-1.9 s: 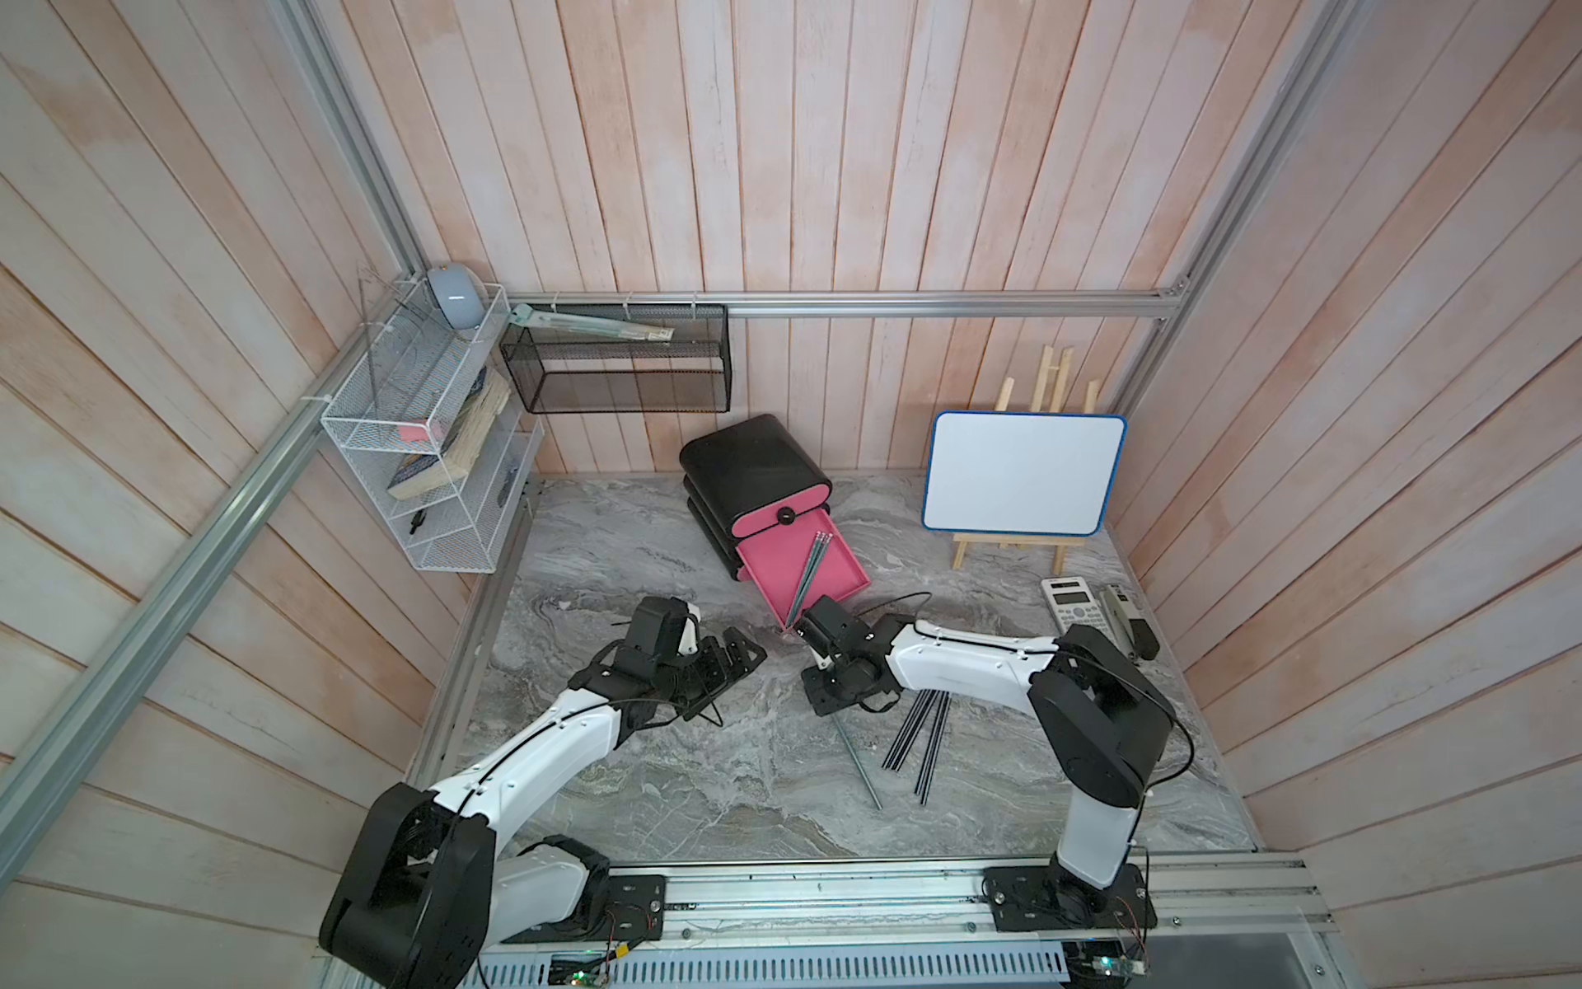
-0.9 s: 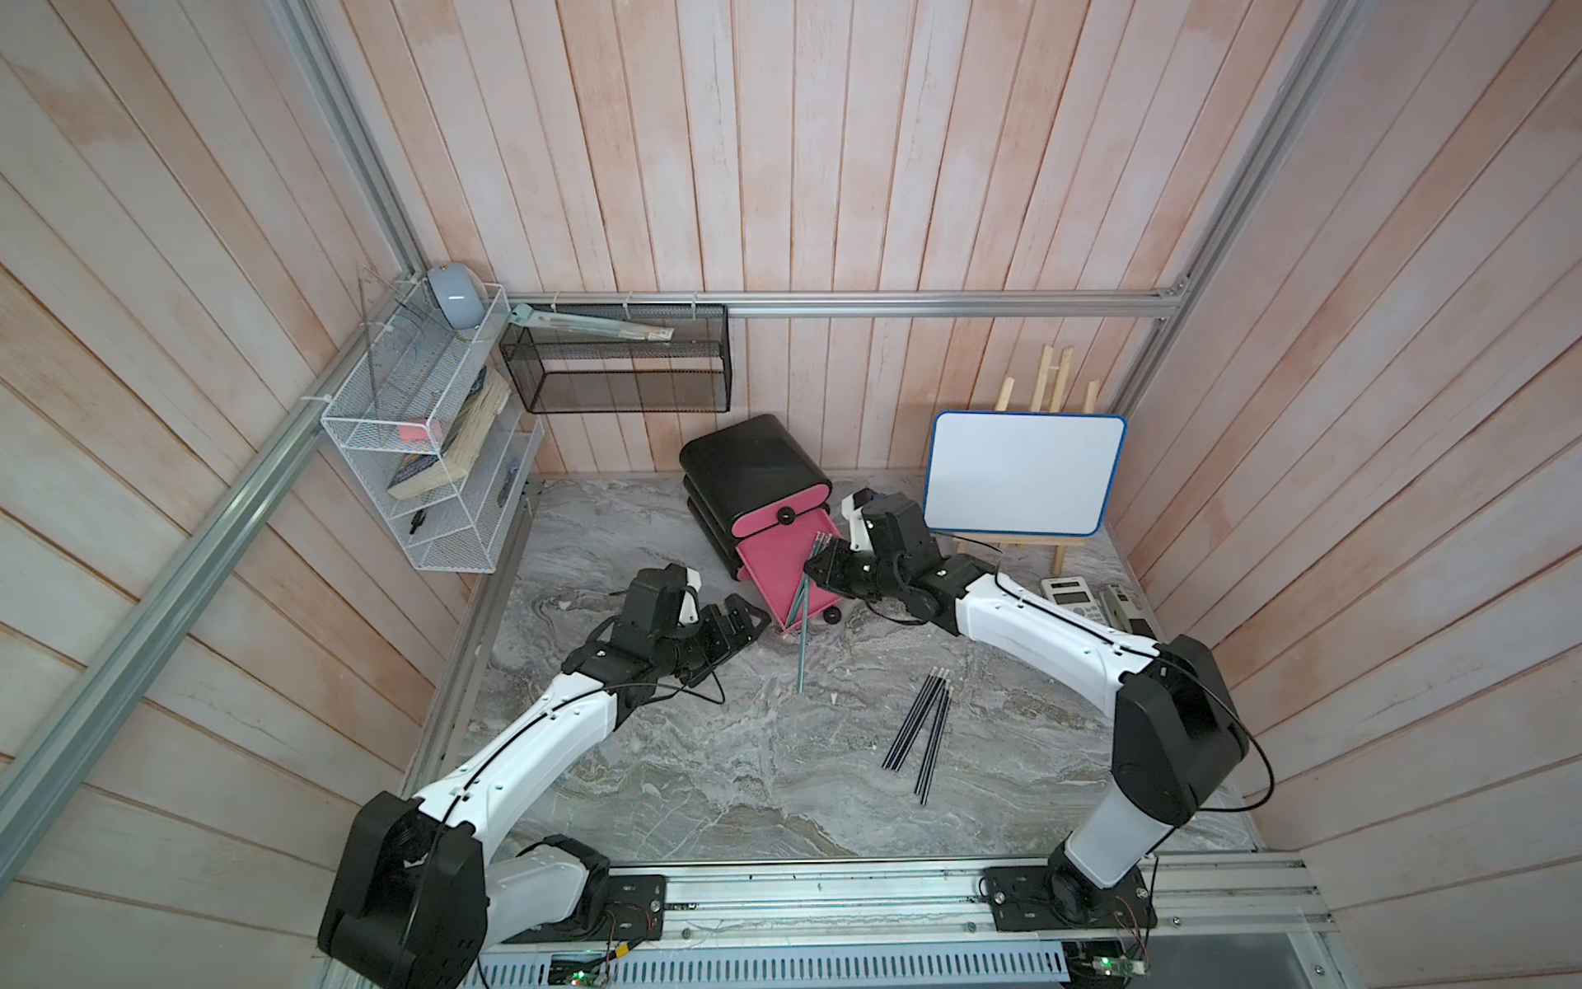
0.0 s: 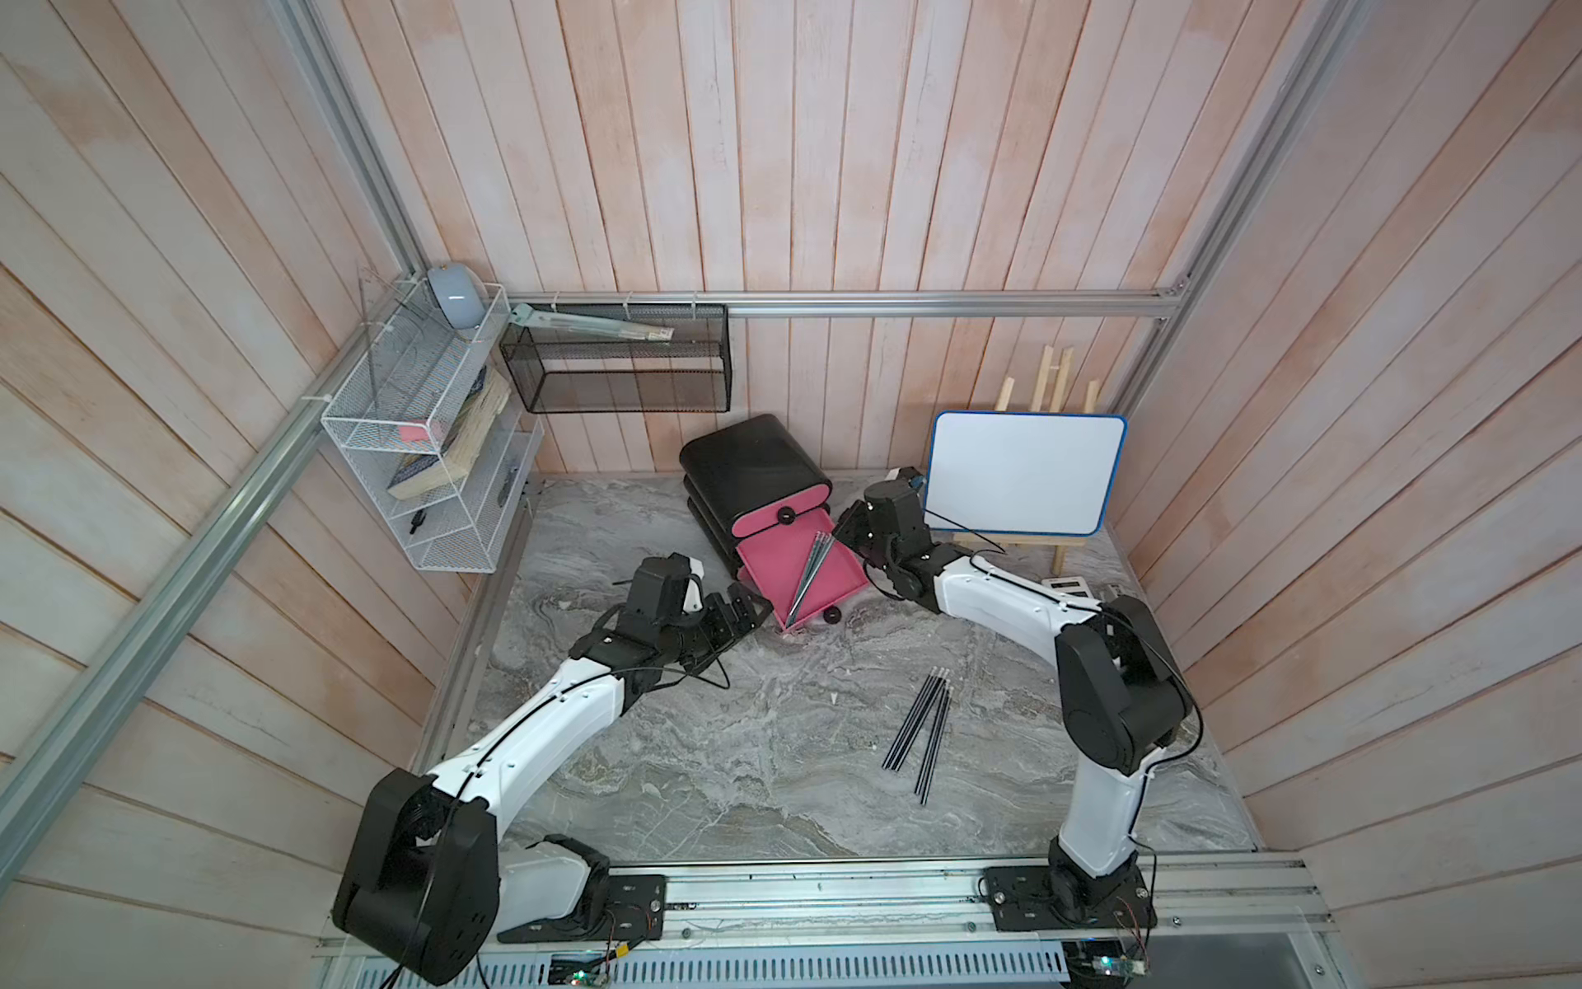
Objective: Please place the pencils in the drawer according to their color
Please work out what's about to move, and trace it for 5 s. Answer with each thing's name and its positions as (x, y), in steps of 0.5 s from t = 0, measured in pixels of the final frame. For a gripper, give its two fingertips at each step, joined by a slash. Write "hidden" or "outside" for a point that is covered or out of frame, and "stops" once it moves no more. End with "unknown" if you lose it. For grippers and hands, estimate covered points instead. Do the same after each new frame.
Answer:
robot's left gripper: (730, 639)/(771, 606) (729, 635)/(770, 602) (730, 633)/(771, 600) (721, 603)/(762, 569) (680, 540)/(725, 507) (671, 508)/(717, 477) (678, 501)/(722, 472) (685, 501)/(729, 473) stops
robot's right gripper: (842, 515)/(845, 518) (836, 512)/(839, 514) (808, 524)/(820, 530) (820, 519)/(835, 528) (868, 606)/(881, 620) (858, 627)/(865, 637) (845, 618)/(848, 624) (834, 606)/(836, 609) (827, 585)/(828, 588) (810, 543)/(811, 546) (827, 556)/(828, 558)

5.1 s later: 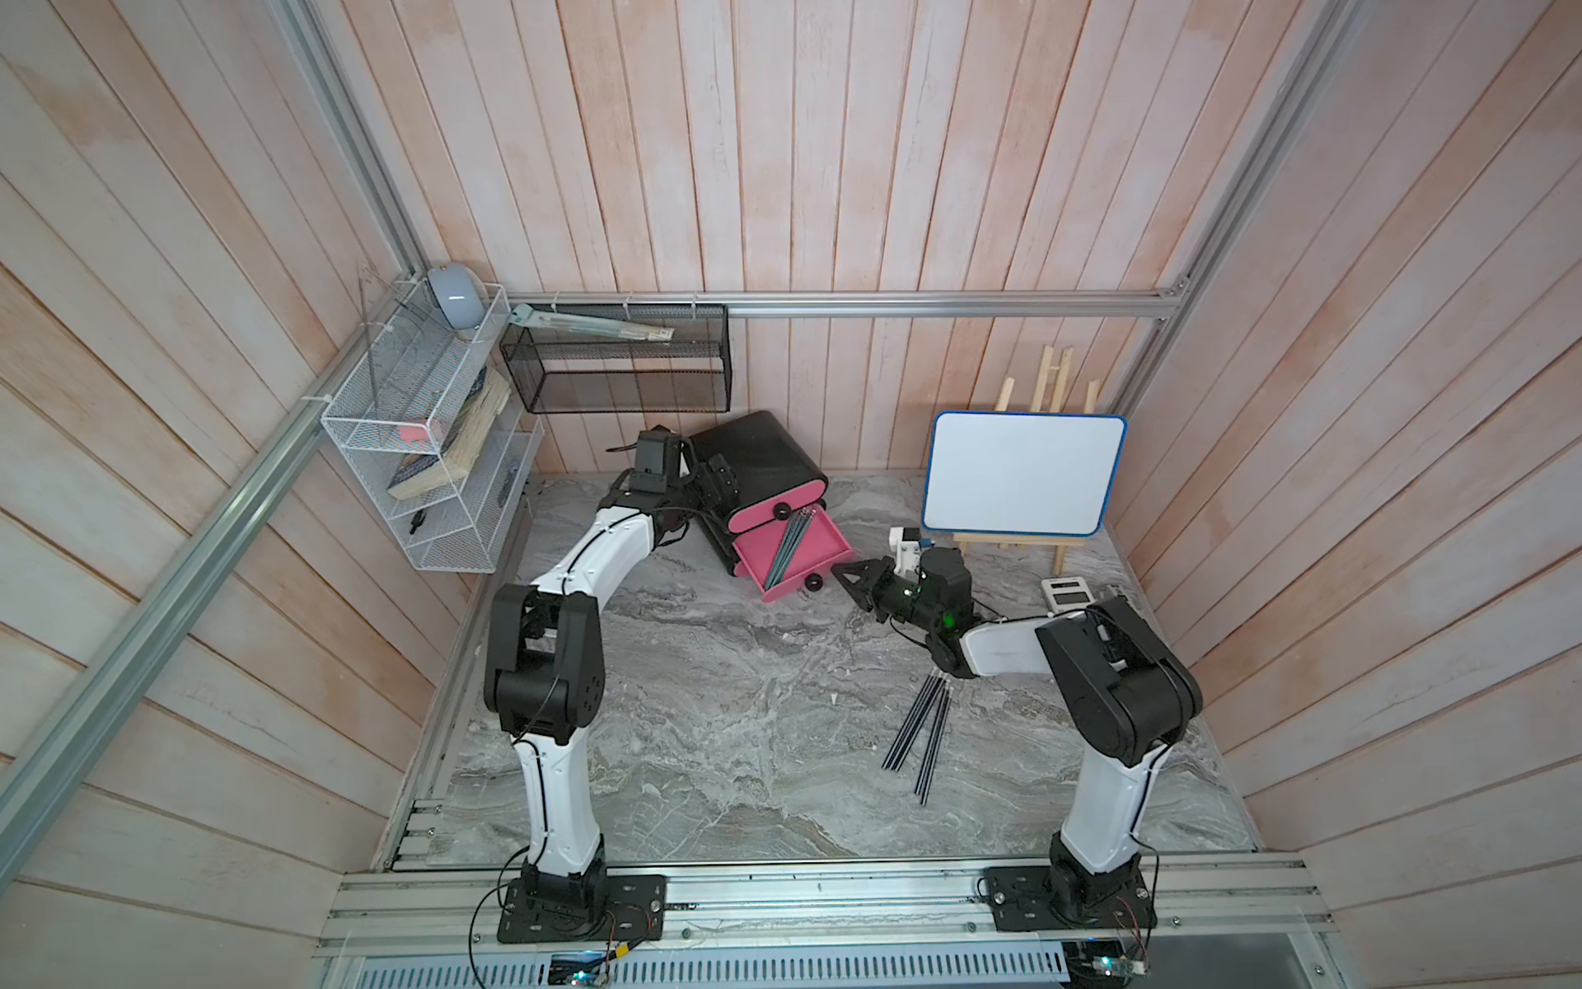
pink drawer with black knob: (786, 544) (786, 544) (775, 527) (763, 510) (753, 497) stops
pink drawer with black knob: (754, 519) (754, 519) (754, 519) (754, 519) (754, 519) (754, 519) (754, 519) (754, 519) (754, 519) (766, 541) (785, 574)
robot's left gripper: (695, 503)/(739, 477) (698, 503)/(741, 477) (702, 504)/(744, 478) (703, 506)/(745, 480) (703, 509)/(745, 483) (689, 542)/(733, 513) (679, 597)/(722, 563) (676, 611)/(718, 575) (677, 622)/(718, 584) stops
robot's right gripper: (832, 568)/(833, 570) (827, 578)/(829, 581) (808, 540)/(809, 542) (786, 527)/(787, 530) (790, 545)/(794, 555) (797, 552)/(803, 569) (782, 547)/(787, 565) (774, 551)/(780, 568) (773, 550)/(777, 563) (787, 571)/(792, 584) (807, 609)/(812, 622)

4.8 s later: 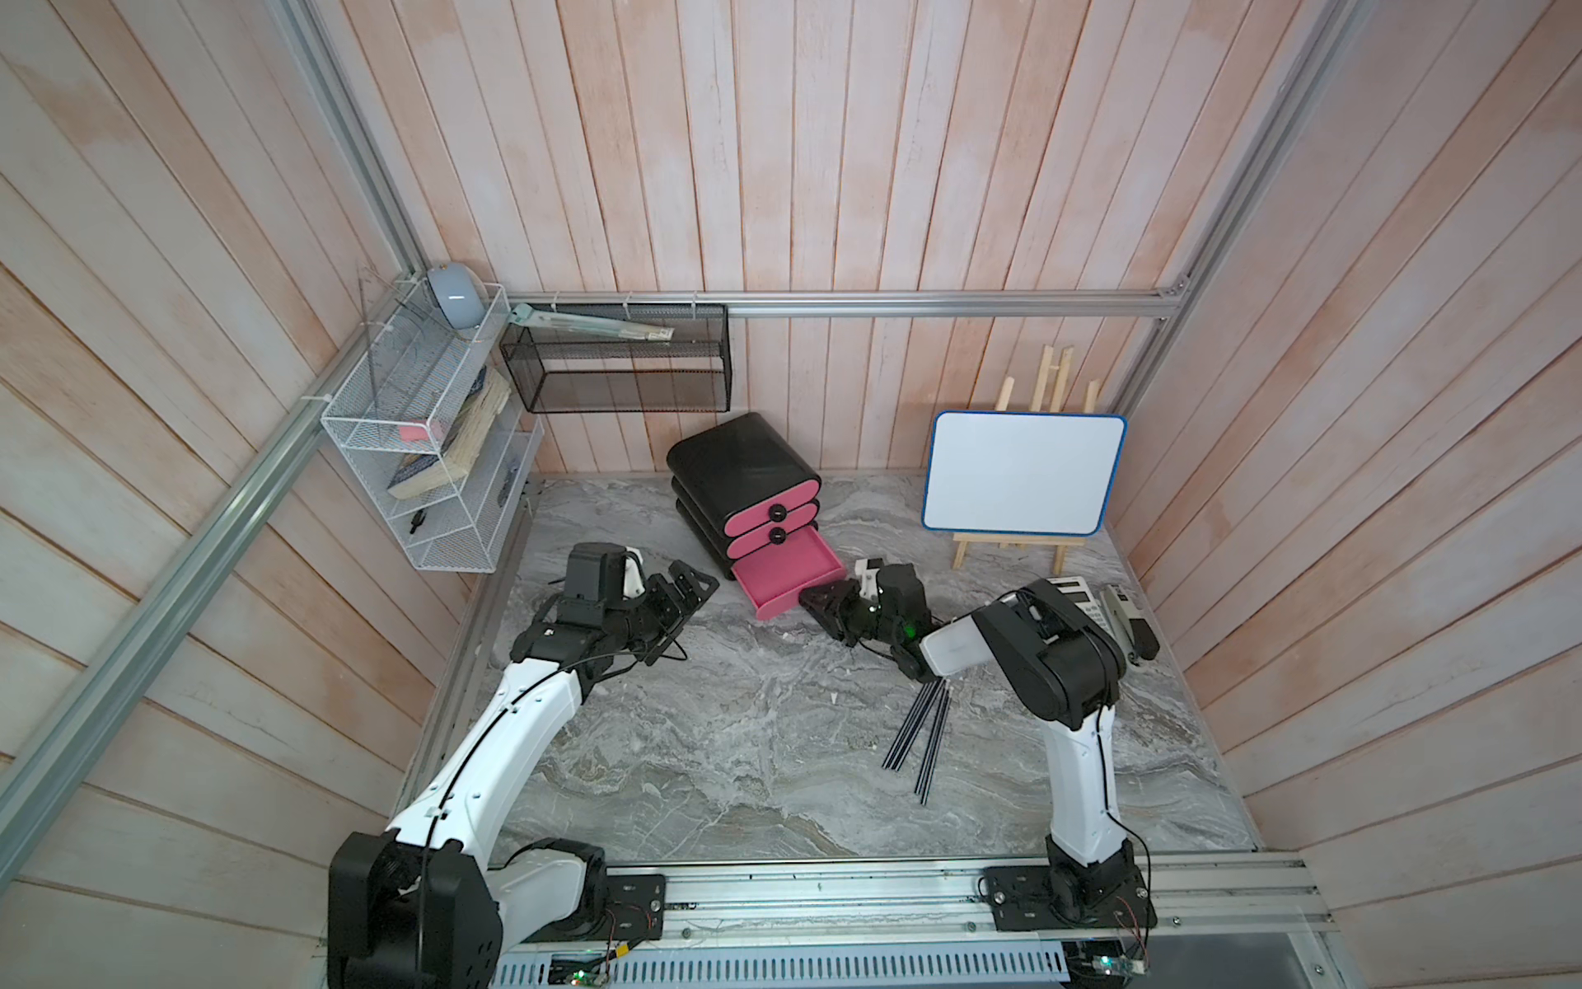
robot's left gripper: (681, 627)/(717, 584) (685, 631)/(720, 586) (686, 630)/(721, 584) (686, 627)/(721, 582) (700, 620)/(729, 567) (710, 595)/(732, 527) (725, 566)/(741, 493) (726, 562)/(742, 490) (706, 597)/(724, 532) (693, 620)/(717, 566) (685, 641)/(717, 592)
robot's right gripper: (800, 595)/(806, 608) (815, 625)/(821, 637) (816, 623)/(822, 636) (811, 613)/(822, 630) (842, 607)/(858, 625) (899, 632)/(923, 649) (915, 645)/(941, 660) (917, 651)/(943, 666) (912, 651)/(936, 664) stops

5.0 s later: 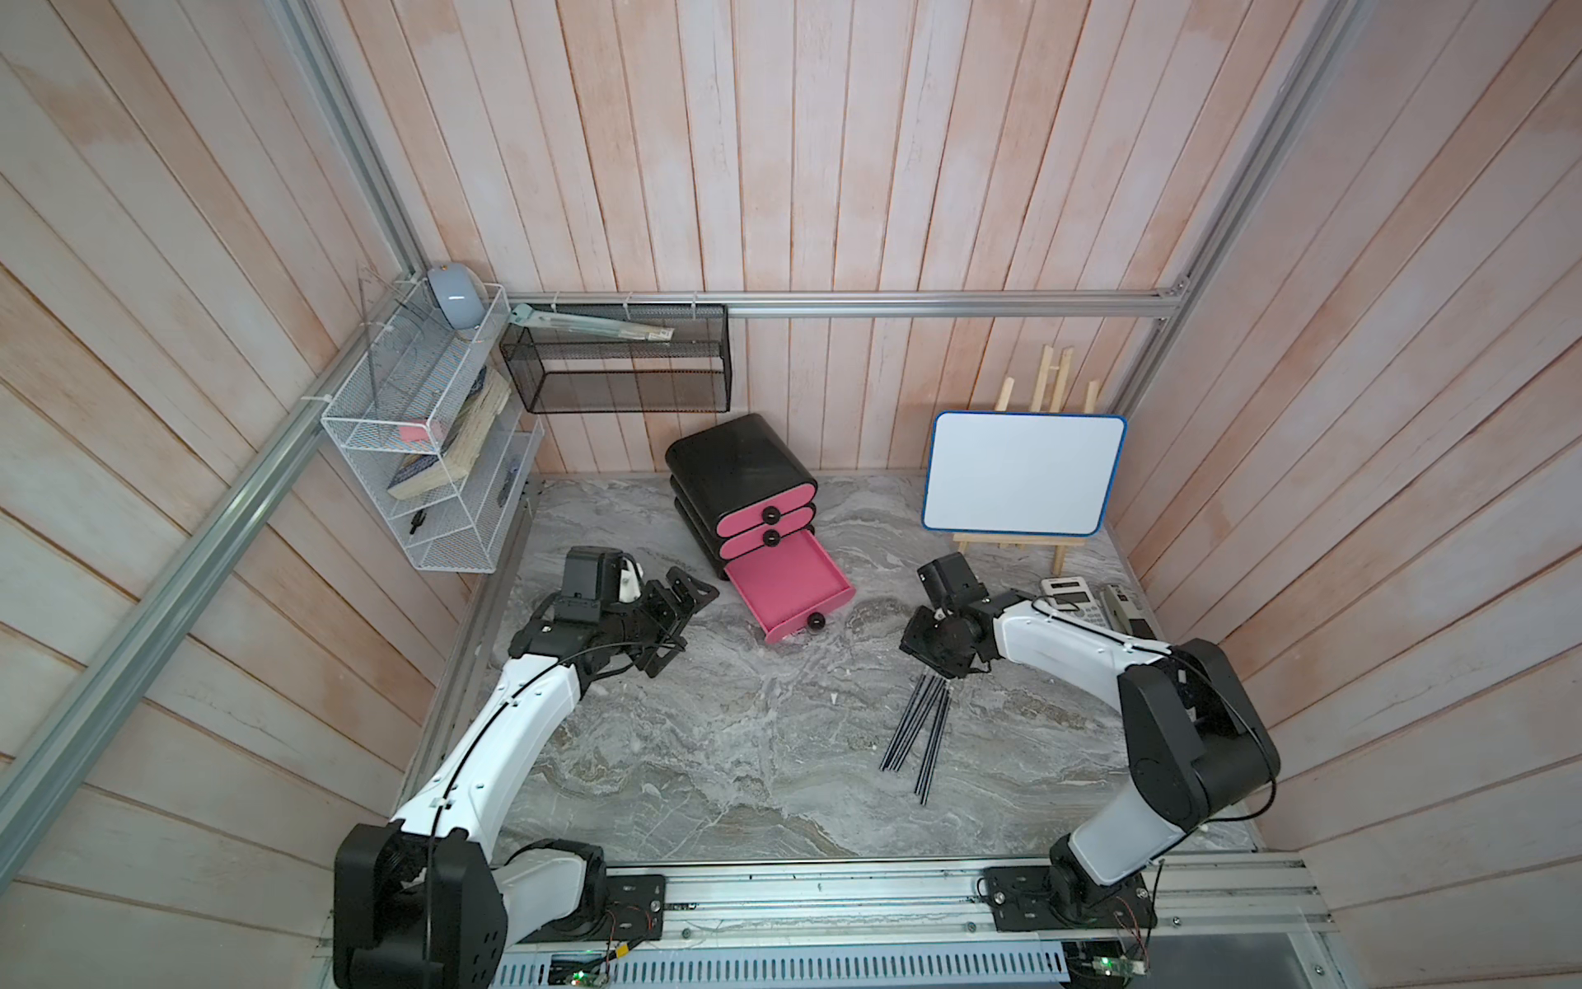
dark blue pencil: (902, 722) (902, 722) (902, 722) (896, 720) (882, 715) (863, 709) (849, 680) (829, 618) (814, 571) (799, 571) (787, 583)
robot's left gripper: (685, 641)/(717, 592) (683, 649)/(717, 601) (685, 653)/(718, 606) (685, 656)/(719, 609) (685, 656)/(719, 609) (682, 666)/(717, 620) (694, 677)/(735, 637) (714, 659)/(755, 621) (722, 637)/(763, 600) (729, 628)/(767, 591) (732, 624)/(768, 585)
robot's right gripper: (905, 645)/(927, 659) (907, 653)/(930, 667) (910, 660)/(929, 671) (897, 661)/(915, 669) (892, 662)/(902, 667) (882, 655)/(887, 657) (865, 629)/(869, 632) (856, 558)/(860, 561) (844, 520)/(847, 523) (831, 520)/(834, 523) (803, 538)/(806, 540)

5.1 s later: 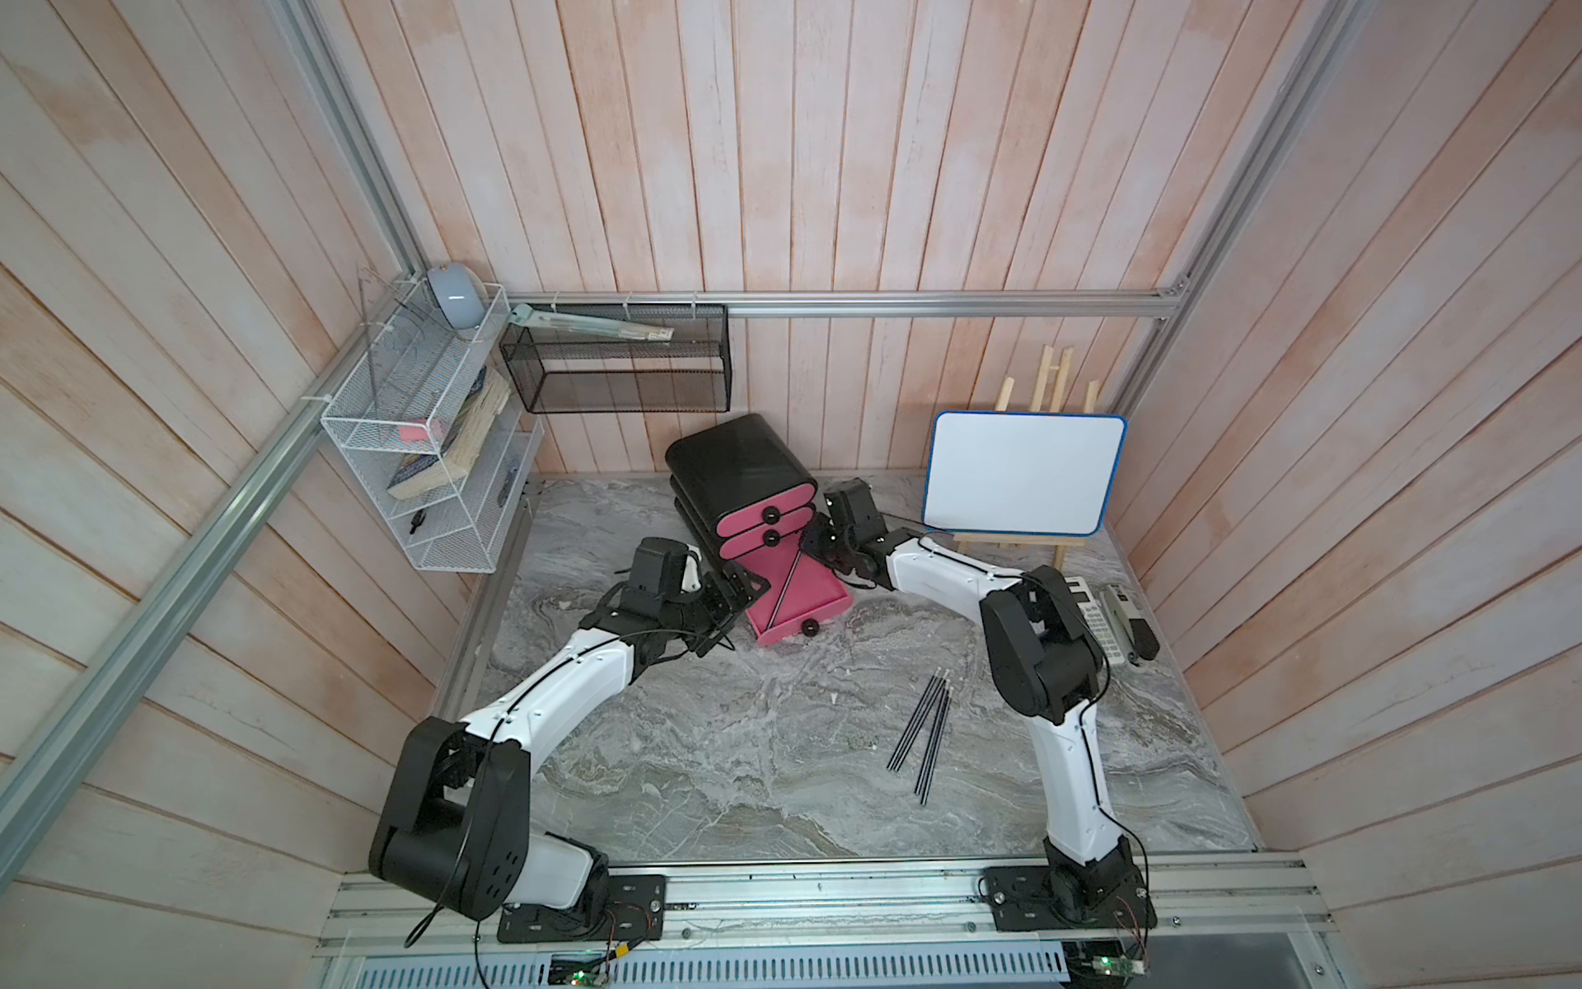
robot's left gripper: (733, 623)/(769, 585) (734, 624)/(770, 586) (735, 640)/(775, 605) (752, 665)/(799, 638) (761, 672)/(808, 647) stops
robot's right gripper: (800, 537)/(808, 542) (805, 537)/(821, 546) (864, 587)/(880, 599) (912, 643)/(930, 656) (924, 654)/(943, 667) (926, 661)/(943, 673) (919, 654)/(934, 663) (897, 656)/(911, 663) (887, 651)/(892, 653) (874, 649)/(887, 653) (871, 660)/(883, 663)

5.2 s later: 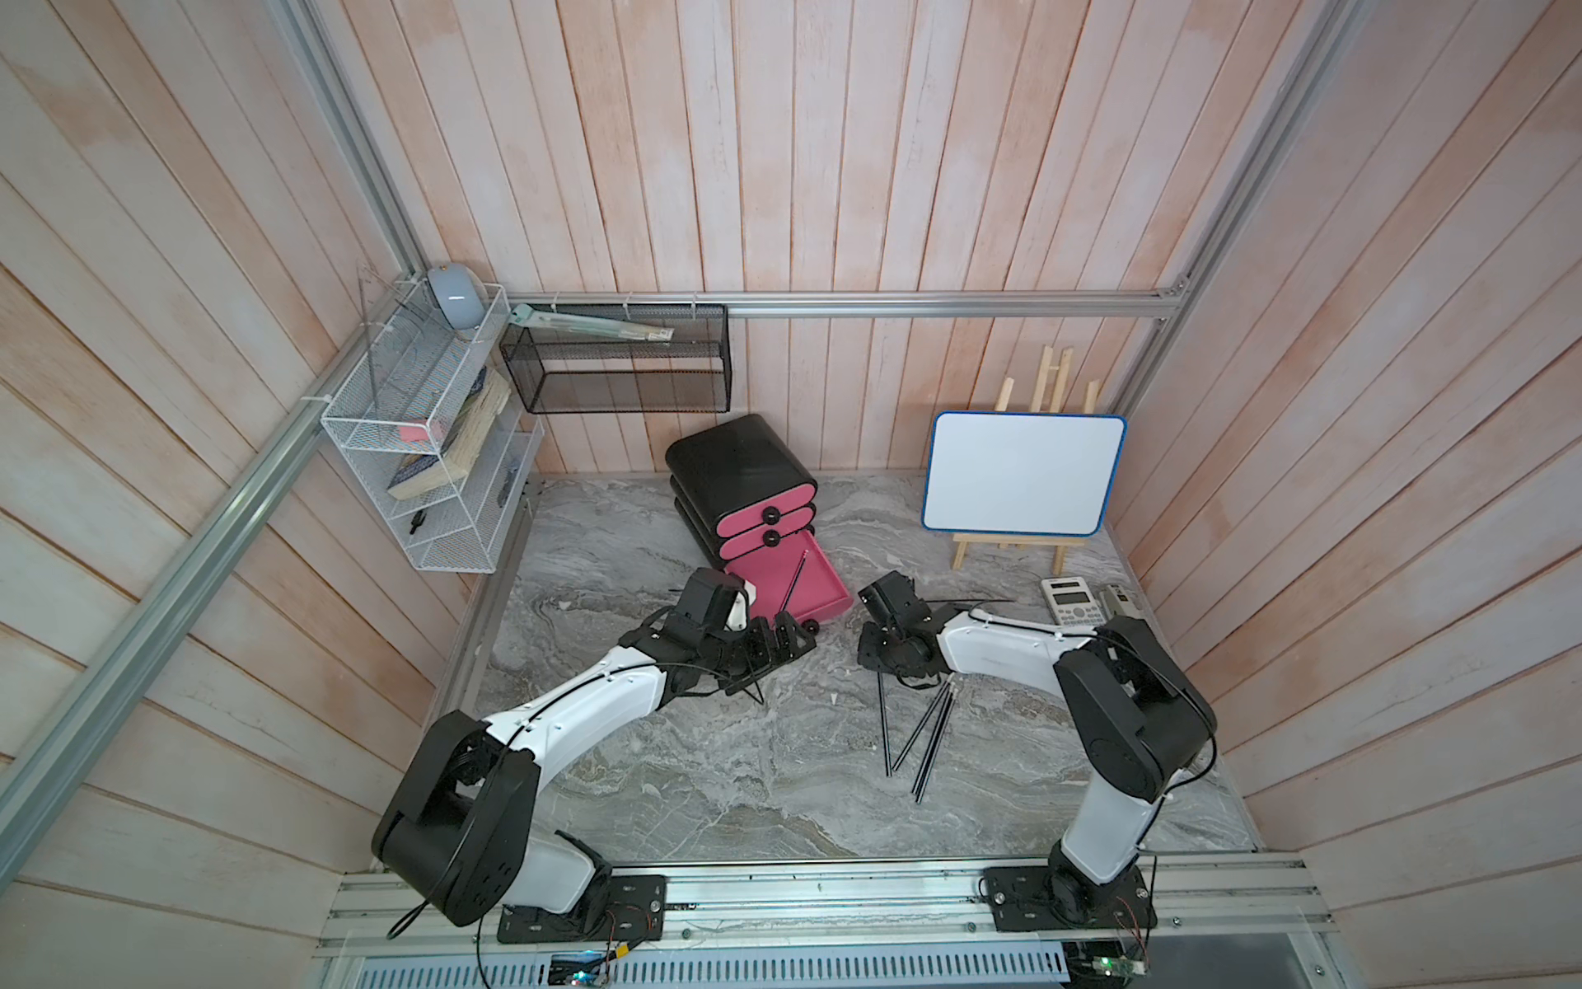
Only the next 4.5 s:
dark blue pencil: (882, 722) (882, 722) (874, 724) (860, 722) (837, 713) (811, 635) (801, 582) (790, 584) (780, 588) (771, 588)
robot's left gripper: (769, 669)/(815, 644) (768, 674)/(812, 647) (765, 675)/(808, 647) (744, 672)/(785, 640) (730, 668)/(771, 634) (729, 655)/(770, 621) stops
robot's right gripper: (871, 659)/(883, 662) (873, 667)/(883, 669) (875, 668)/(881, 669) (858, 679)/(864, 680) (834, 658)/(838, 659) (816, 581)/(820, 583) (822, 539)/(826, 542) (814, 538)/(818, 541) (796, 543)/(809, 552) (819, 542)/(833, 551)

